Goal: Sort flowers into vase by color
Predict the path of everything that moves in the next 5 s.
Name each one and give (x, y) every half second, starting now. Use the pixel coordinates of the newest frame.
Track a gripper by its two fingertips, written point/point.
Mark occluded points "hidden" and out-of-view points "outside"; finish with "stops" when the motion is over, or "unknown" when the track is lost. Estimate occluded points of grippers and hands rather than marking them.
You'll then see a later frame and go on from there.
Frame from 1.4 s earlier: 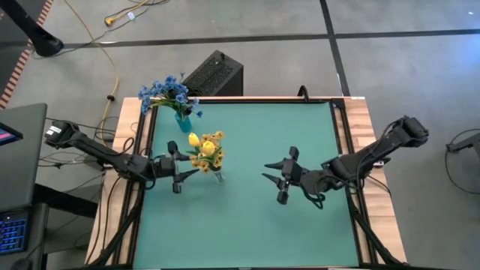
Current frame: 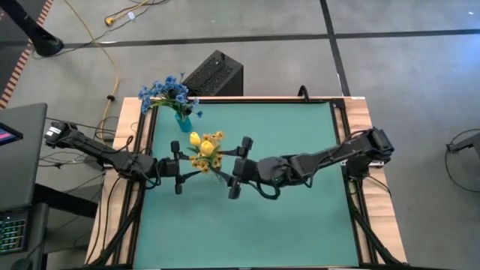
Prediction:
robot's right gripper: (213, 169)/(218, 152) (209, 163)/(214, 147) (208, 159)/(211, 145) (205, 157)/(207, 148) (207, 150)/(207, 150) (210, 148)/(211, 147) (211, 154)/(211, 153) (210, 160)/(211, 154) (216, 162)/(220, 147) (252, 157)/(257, 144) (265, 165)/(270, 154)

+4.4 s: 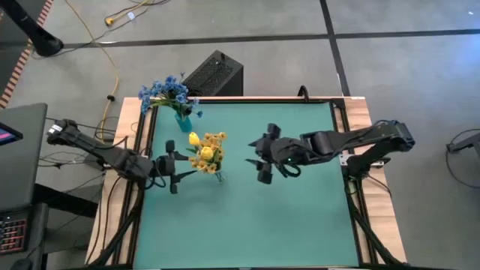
robot's left gripper: (196, 160)/(197, 170) (192, 158)/(194, 167) (191, 150)/(193, 159) (190, 147)/(191, 156) (190, 146)/(191, 155) (188, 142)/(191, 150) stops
robot's right gripper: (245, 161)/(248, 146) (264, 166)/(269, 154) (274, 152)/(276, 149) (280, 153)/(280, 152) (290, 151)/(290, 151) (296, 148)/(296, 147) stops

